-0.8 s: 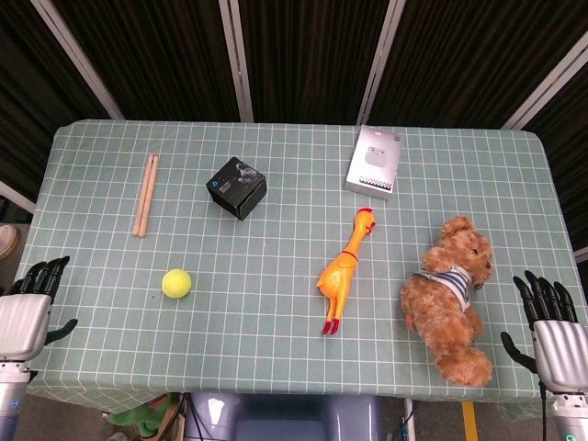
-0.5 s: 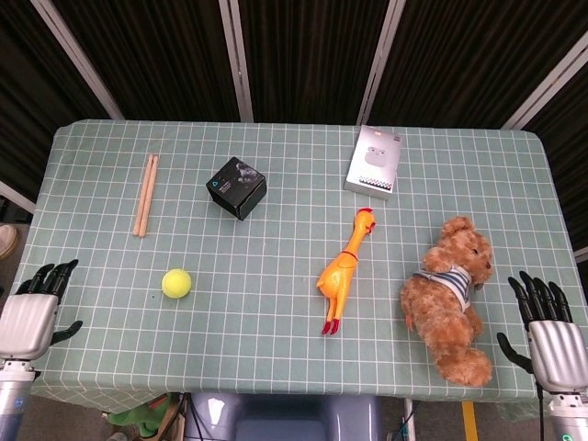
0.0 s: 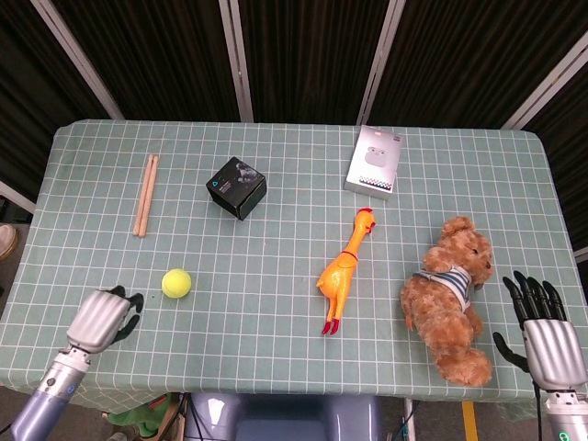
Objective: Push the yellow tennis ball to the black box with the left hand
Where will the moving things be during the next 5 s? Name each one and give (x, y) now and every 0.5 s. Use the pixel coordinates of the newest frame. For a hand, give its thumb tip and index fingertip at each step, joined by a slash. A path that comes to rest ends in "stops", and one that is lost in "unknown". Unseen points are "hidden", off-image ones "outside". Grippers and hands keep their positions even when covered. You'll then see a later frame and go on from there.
yellow tennis ball: (176, 283) (176, 283) (176, 283) (177, 274) (178, 266) (176, 267) (182, 258) (191, 246) (201, 236) (209, 228) (217, 222)
left robot hand: (138, 317)/(141, 301) (165, 309)/(163, 307) (175, 305)/(170, 309) (170, 309)/(170, 305) (169, 310)/(171, 301) (166, 307)/(168, 297) (172, 297)/(174, 287) (179, 284)/(181, 275) (189, 273)/(191, 266) (196, 263)/(197, 256) (202, 255)/(203, 247)
right robot hand: (495, 334)/(504, 278) (498, 331)/(508, 276) (501, 329)/(512, 274) (503, 328)/(515, 272) (505, 326)/(517, 270) (504, 326)/(517, 270) (505, 326)/(518, 270) (507, 325)/(521, 269) (509, 325)/(523, 269) stops

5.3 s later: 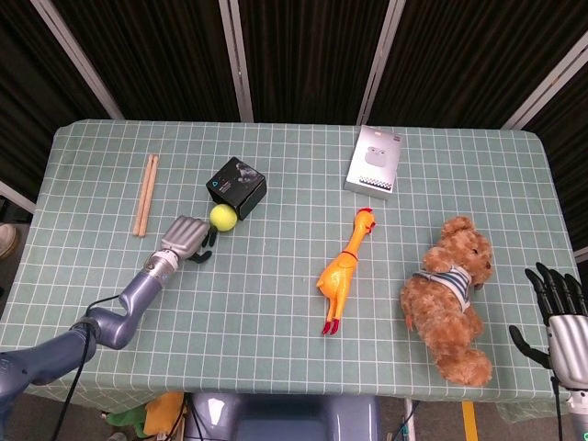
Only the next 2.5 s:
yellow tennis ball: (223, 217) (226, 209) (231, 202) hidden hidden hidden
left robot hand: (210, 253)/(211, 243) (215, 244)/(219, 230) (220, 237)/(226, 218) (221, 237)/(226, 202) (220, 253)/(234, 208) (147, 295)/(155, 238)
right robot hand: (512, 327)/(526, 270) (508, 328)/(522, 271) (508, 329)/(521, 272) (508, 330)/(521, 273) (508, 330)/(521, 274) (502, 327)/(514, 270)

